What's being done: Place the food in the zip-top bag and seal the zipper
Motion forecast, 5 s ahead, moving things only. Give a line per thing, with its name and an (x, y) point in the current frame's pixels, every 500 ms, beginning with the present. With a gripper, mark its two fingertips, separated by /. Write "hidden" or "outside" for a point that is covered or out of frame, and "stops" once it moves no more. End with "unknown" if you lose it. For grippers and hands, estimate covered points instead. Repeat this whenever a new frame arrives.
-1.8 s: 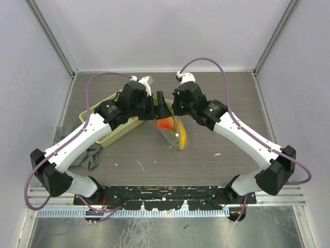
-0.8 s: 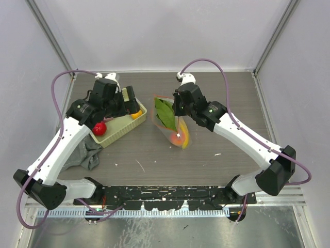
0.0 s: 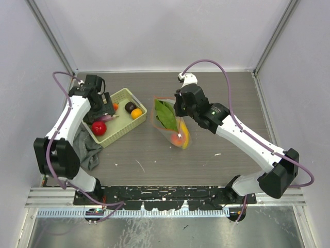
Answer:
red apple: (99, 128) (100, 128) (102, 127) (104, 126) (108, 120) (121, 113) (140, 107) (161, 110) (168, 127) (169, 130) (170, 131)
robot's left gripper: (92, 122)/(111, 116) (91, 127)/(109, 121) (94, 131)/(111, 125) (98, 131)/(111, 126) (100, 126)/(114, 120) (108, 115)/(122, 109) (129, 108)/(143, 105) (152, 111)/(165, 110) (155, 115)/(172, 115) (152, 113)/(170, 113) (129, 109)/(149, 107)

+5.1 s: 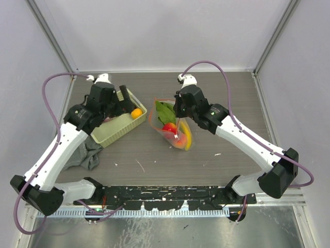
purple eggplant: (102, 119) (102, 119) (102, 119) (102, 120) (102, 121) (102, 123) (102, 123) (102, 123) (102, 121) (111, 113) (126, 103)
robot's left gripper: (113, 110)/(133, 104) (98, 123)/(113, 112) (93, 128)/(104, 115) (95, 123)/(103, 112) (98, 127)/(104, 118) (99, 126)/(103, 120) (96, 127)/(104, 116) (100, 128)/(105, 122) (99, 126)/(103, 121) (106, 115)/(110, 109) (123, 105)/(129, 101)

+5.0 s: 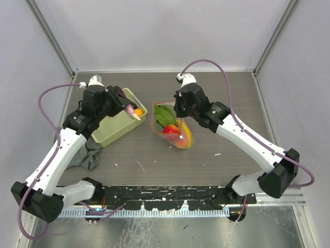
peach: (180, 141) (179, 140) (179, 141) (180, 141) (181, 140) (181, 140) (179, 141) (176, 142) (173, 144) stops
purple eggplant: (126, 103) (142, 102) (160, 103) (166, 110) (170, 117) stops
yellow banana: (187, 134) (187, 133) (186, 134) (186, 134) (187, 133) (187, 133) (185, 134) (182, 136) (177, 140) stops
robot's left gripper: (123, 105)/(129, 101) (141, 103)/(147, 101) (156, 104)/(163, 102) (162, 113)/(170, 111) (165, 120)/(175, 118) (159, 123)/(175, 120) (146, 123)/(163, 121) (140, 126)/(150, 123) (153, 122)/(153, 122) stops

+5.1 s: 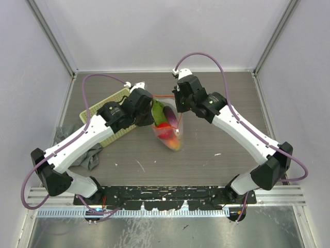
clear zip-top bag: (168, 121) (172, 121) (175, 123) (175, 124) stops
peach: (173, 143) (182, 138) (186, 138) stops
red apple: (164, 131) (171, 128) (173, 129) (174, 130) (174, 131) stops
purple eggplant: (171, 119) (177, 116) (180, 117) (180, 119) (180, 119) (179, 119) (179, 120) stops
red-orange pear: hidden hidden hidden hidden hidden (112, 109) (112, 109) (111, 109) (115, 109) (127, 109) (147, 117)
green leafy vegetable: (159, 112) (164, 111) (166, 113) (166, 114) stops
yellow banana: (177, 139) (187, 132) (191, 130) stops
robot's left gripper: (152, 120)/(153, 120) (154, 121)/(154, 121) (145, 121)/(151, 119) (121, 115)/(140, 108) (105, 114)/(120, 104) (104, 115)/(117, 104) (106, 114)/(117, 105) (106, 113)/(116, 106) (107, 116)/(115, 109) (120, 113)/(129, 106) (140, 121)/(149, 117)
robot's right gripper: (178, 104)/(178, 104) (178, 106)/(178, 106) (178, 107)/(178, 107) (178, 107)/(178, 107) (177, 107)/(177, 107) (177, 108)/(177, 108) (176, 108)/(176, 108) (176, 108)/(176, 108) stops

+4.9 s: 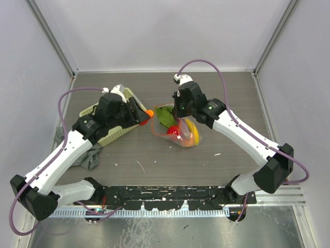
clear zip-top bag: (175, 126) (175, 126) (175, 127) (175, 127) (175, 127) (172, 127) (168, 127) (165, 129) (166, 126) (167, 123) (166, 123)
peach: (188, 139) (188, 139) (188, 139) (188, 139) (188, 139) (182, 143) (173, 147) (166, 148) (169, 146) (171, 143) (169, 142)
red apple: (174, 133) (174, 133) (174, 134) (174, 134) (174, 134) (171, 135) (167, 138) (163, 136) (164, 134) (164, 132) (162, 131)
purple eggplant: (179, 122) (179, 123) (179, 124) (179, 124) (179, 124) (176, 125) (171, 126) (168, 125) (170, 122) (171, 119) (170, 118)
red-orange pear: (145, 117) (160, 117) (162, 126) (163, 131) (163, 131) (163, 130) (164, 129) (167, 127) (172, 126) (176, 124) (174, 124)
green leafy vegetable: (166, 116) (167, 117) (167, 117) (166, 117) (164, 117) (162, 117) (158, 117) (155, 117) (157, 116) stops
yellow banana: (193, 131) (193, 131) (193, 131) (193, 131) (193, 131) (186, 136) (177, 142) (170, 146) (173, 142) (176, 139) (173, 139)
robot's left gripper: (138, 120)/(147, 116) (152, 120)/(163, 118) (150, 123)/(169, 121) (144, 122)/(163, 119) (141, 131)/(154, 128) (152, 131)/(153, 130) (156, 120)/(157, 120) (152, 121)/(152, 121) (150, 120)/(151, 120) stops
robot's right gripper: (175, 110)/(175, 110) (174, 111)/(174, 111) (173, 111)/(173, 111) (173, 111)/(173, 111) (172, 111)/(173, 111) (172, 111)/(172, 111) (179, 110)/(179, 110) (184, 109)/(184, 109) (182, 109)/(182, 109) (184, 105)/(184, 105) (183, 106)/(183, 106)

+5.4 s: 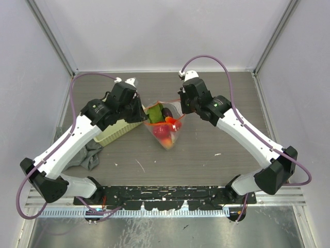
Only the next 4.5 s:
clear zip-top bag: (165, 123) (172, 121) (172, 122) (173, 122) (173, 122) (173, 122) (172, 123) (172, 123) (172, 124) (173, 127)
peach: (166, 141) (178, 140) (180, 140) (181, 140) (181, 140) (181, 140) (181, 140) (181, 141) stops
red apple: (161, 131) (170, 128) (171, 129) (172, 130) (172, 130) (172, 130) (172, 130) (171, 131) (171, 133) (172, 135)
purple eggplant: (169, 117) (180, 118) (181, 119) (182, 119) (182, 119) (182, 120) (182, 120) (181, 121) (180, 122) (179, 124)
red-orange pear: (173, 123) (180, 123) (181, 123) (181, 124) (181, 124) (181, 124) (181, 124) (180, 125) (179, 126) (179, 128)
small orange fruit: hidden hidden (137, 114) (136, 114) (136, 114) (134, 115) (130, 114) (127, 109) (137, 113) hidden
green leafy vegetable: (155, 113) (168, 108) (169, 109) (169, 110) (169, 110) (168, 110) (168, 111) (167, 112) (166, 114) (166, 118)
yellow banana: (171, 138) (187, 135) (189, 135) stops
robot's left gripper: (145, 117)/(146, 117) (137, 118)/(147, 116) (120, 112)/(137, 104) (122, 116)/(136, 107) (129, 121)/(142, 112) (130, 119)/(140, 113) (127, 118)/(136, 113) (124, 111)/(133, 106) (135, 113)/(146, 109) (152, 115)/(163, 115)
robot's right gripper: (184, 105)/(184, 105) (183, 105)/(183, 105) (183, 105)/(183, 105) (181, 105)/(181, 105) (181, 106)/(181, 106) (181, 106)/(181, 106) (180, 107)/(180, 107) (178, 108)/(178, 108) (176, 109)/(176, 109) (175, 111)/(175, 111)

